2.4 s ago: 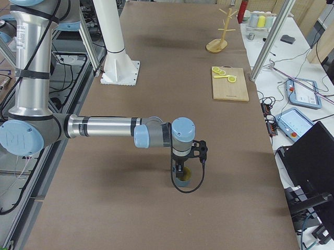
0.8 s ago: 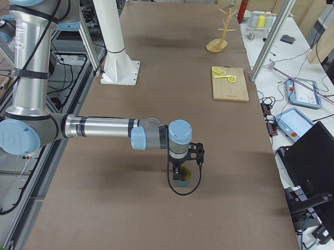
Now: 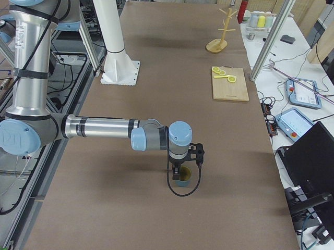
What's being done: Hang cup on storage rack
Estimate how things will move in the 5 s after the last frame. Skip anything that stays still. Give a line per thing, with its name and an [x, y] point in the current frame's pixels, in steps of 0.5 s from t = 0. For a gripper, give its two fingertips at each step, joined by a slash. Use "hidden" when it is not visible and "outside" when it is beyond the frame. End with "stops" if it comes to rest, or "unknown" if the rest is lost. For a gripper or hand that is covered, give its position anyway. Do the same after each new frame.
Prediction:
dark teal cup with yellow interior: [183, 177] [183, 177] [183, 177] [183, 177] [183, 178] [183, 155] [184, 125] [185, 96] [177, 74] [174, 66] [173, 68]
robot's left gripper: outside outside outside outside outside outside outside outside outside stops
robot's right gripper: [176, 157]/[176, 175] [175, 156]/[175, 174] [178, 164]/[179, 182] [183, 174]/[185, 192] [186, 179]/[187, 189] [192, 178]/[192, 179] [196, 147]/[196, 147] [187, 101]/[187, 102] [175, 72]/[175, 72] [173, 68]/[173, 68] [173, 69]/[173, 70]

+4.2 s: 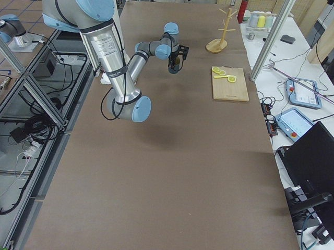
robot's left gripper: outside/[189, 0] outside/[189, 1] outside/[189, 0] outside [194, 6]/[191, 8] [192, 26]/[188, 28] [186, 39]/[180, 41] [183, 46]/[176, 49] [183, 50]/[175, 52] [176, 56]/[167, 57] [175, 62]/[166, 62]
robot's right gripper: [173, 68]/[173, 69] [174, 68]/[174, 69] [173, 69]/[172, 70] [176, 60]/[173, 68] [180, 67]/[177, 77] [186, 78]/[184, 88] [192, 87]/[191, 98] [197, 103]/[197, 115] [196, 115]/[194, 128] [193, 122]/[188, 136] [192, 124]/[187, 138]

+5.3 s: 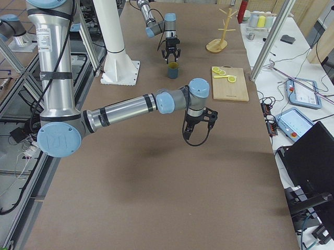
dark teal cup with yellow interior: [173, 70] [179, 63] [186, 55] [194, 45] [206, 29] [211, 25] [215, 22] [219, 21] [220, 21] [223, 21] [227, 20]
robot's left gripper: [175, 63]/[167, 64] [173, 64]/[170, 64] [176, 58]/[173, 58] [191, 39]/[189, 39] [201, 24]/[200, 23] [205, 19]/[206, 18] [209, 17]/[210, 16] [213, 16]/[214, 15] [214, 18]/[215, 17] [215, 20]/[217, 18] [220, 20]/[222, 18]
robot's right gripper: [192, 125]/[187, 138] [192, 124]/[187, 138] [193, 123]/[187, 137] [194, 121]/[189, 134] [195, 117]/[191, 131] [195, 116]/[192, 129] [195, 115]/[192, 128] [196, 111]/[194, 124] [197, 109]/[195, 123] stops

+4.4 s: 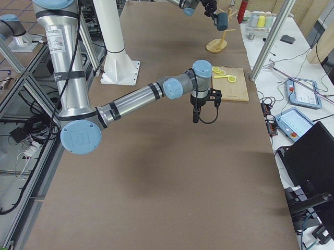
dark teal cup with yellow interior: [222, 21] [226, 20] [230, 19] [233, 17] [233, 18] [232, 18] [231, 19] [229, 19] [227, 20] stops
robot's left gripper: [214, 20]/[216, 18] [219, 20]/[220, 18] [224, 19]/[226, 16] [227, 16]/[229, 13] [227, 16]/[229, 13] [227, 17]/[228, 15] [225, 17]/[226, 15] [223, 17]/[224, 15] stops
robot's right gripper: [197, 109]/[196, 122] [198, 108]/[196, 121] [198, 107]/[197, 120] [199, 105]/[198, 118] [199, 104]/[199, 117] [199, 104]/[199, 117] [200, 103]/[199, 116] stops

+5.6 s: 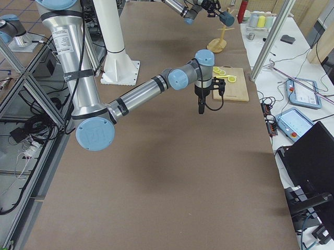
robot's left gripper: [220, 17]/[222, 14] [219, 18]/[223, 12] [217, 16]/[222, 8] [213, 5]/outside outside outside outside outside outside outside outside
robot's right gripper: [201, 101]/[201, 113] [201, 100]/[201, 113] [201, 100]/[201, 113] [205, 99]/[204, 112] [211, 101]/[210, 114] [212, 109]/[213, 123] [209, 132]/[211, 148] [200, 148]/[202, 166] [192, 156]/[193, 175] [189, 158]/[191, 177] [189, 155]/[190, 174]

